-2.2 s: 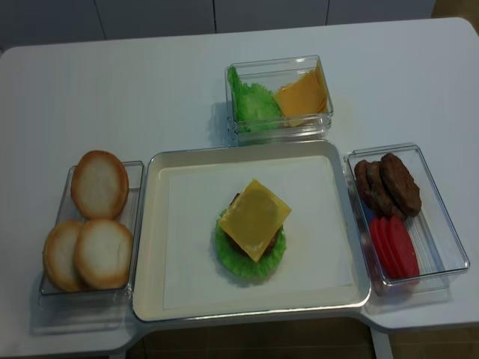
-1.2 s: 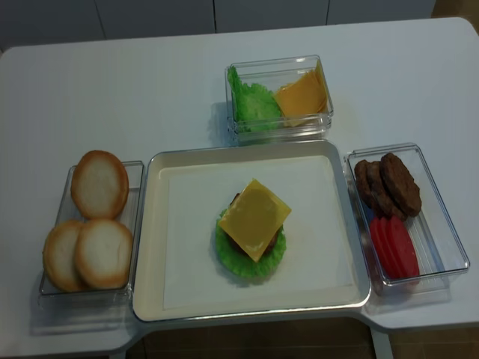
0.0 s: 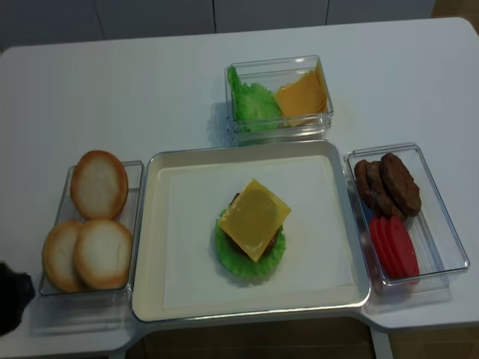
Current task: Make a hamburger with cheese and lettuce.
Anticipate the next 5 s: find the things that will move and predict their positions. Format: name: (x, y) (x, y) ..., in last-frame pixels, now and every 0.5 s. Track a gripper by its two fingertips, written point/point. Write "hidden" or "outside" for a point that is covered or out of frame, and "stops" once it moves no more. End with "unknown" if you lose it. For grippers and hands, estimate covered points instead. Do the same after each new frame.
sesame top bun: (70, 256) (70, 256) (70, 256) (70, 256) (70, 256) (70, 256) (70, 256) (70, 254) (63, 244) (45, 233) (29, 224)
toasted bun half: (103, 254) (103, 254) (103, 254) (103, 254) (103, 254) (103, 254) (103, 254) (104, 253) (104, 249) (98, 248) (88, 251)
black robot gripper: (33, 290)/(22, 292) (43, 267)/(30, 270) (52, 244)/(37, 248) (59, 241)/(44, 246) (64, 244)/(50, 250) (62, 247)/(52, 251) (60, 248)/(53, 250) (59, 244)/(54, 247) (50, 234)/(46, 237) (31, 224)/(28, 227) (13, 215)/(10, 219)

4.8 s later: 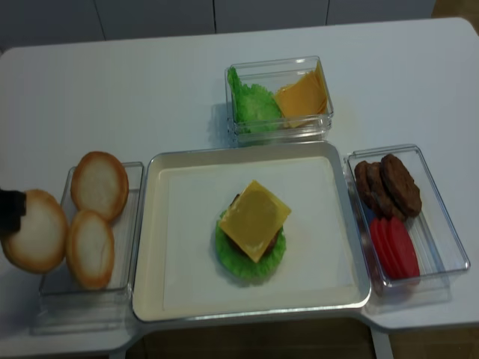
sesame top bun: (34, 231) (29, 215) (53, 195) (108, 190) (170, 183) (229, 181) (249, 189) (252, 192) (253, 194) stops
black robot gripper: (19, 222)/(16, 226) (12, 206)/(9, 209) (42, 188)/(38, 192) (117, 197)/(108, 199) (182, 199)/(173, 198) (237, 189)/(227, 186) (256, 193)/(247, 187) (259, 195)/(250, 189) (260, 197)/(251, 191) stops

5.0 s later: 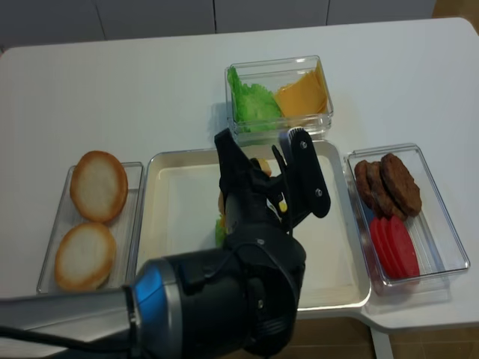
sesame top bun: (251, 197) (255, 195) (252, 199) (244, 194) (245, 199) (245, 199) (246, 200) (247, 200) (250, 205) (250, 212) (249, 213)
black robot gripper: (258, 200)/(249, 193) (262, 198)/(253, 191) (260, 201)/(251, 194) (252, 196)/(244, 189) (253, 201)/(245, 193) (253, 201)/(245, 193) (254, 202)/(246, 194) (255, 203)/(247, 194) (259, 207)/(253, 194) (260, 212)/(256, 191) (259, 217)/(258, 192)

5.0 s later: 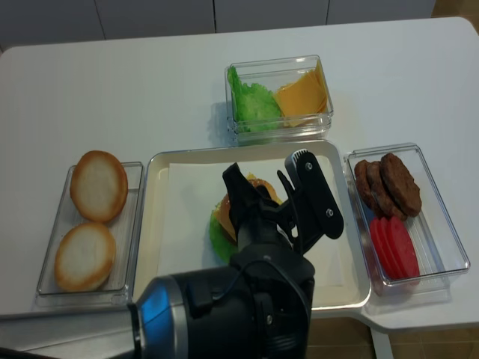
black robot gripper: (259, 217)/(258, 192) (258, 220)/(256, 190) (257, 223)/(254, 189) (256, 226)/(252, 187) (255, 231)/(249, 193) (254, 236)/(246, 200) (253, 241)/(243, 207) (251, 238)/(240, 201) (249, 236)/(239, 197) (250, 234)/(240, 196) (250, 233)/(242, 194)

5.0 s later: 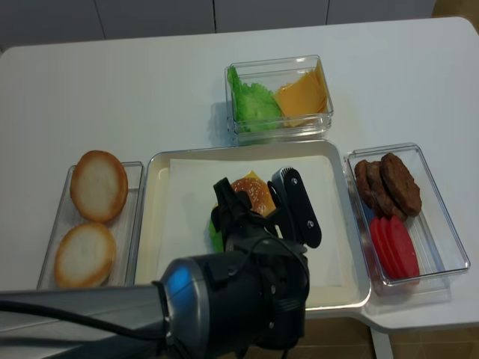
black robot gripper: (250, 233)/(242, 194) (249, 232)/(241, 192) (249, 229)/(239, 188) (247, 226)/(235, 182) (218, 215)/(209, 174) (182, 212)/(180, 173) outside outside outside outside outside

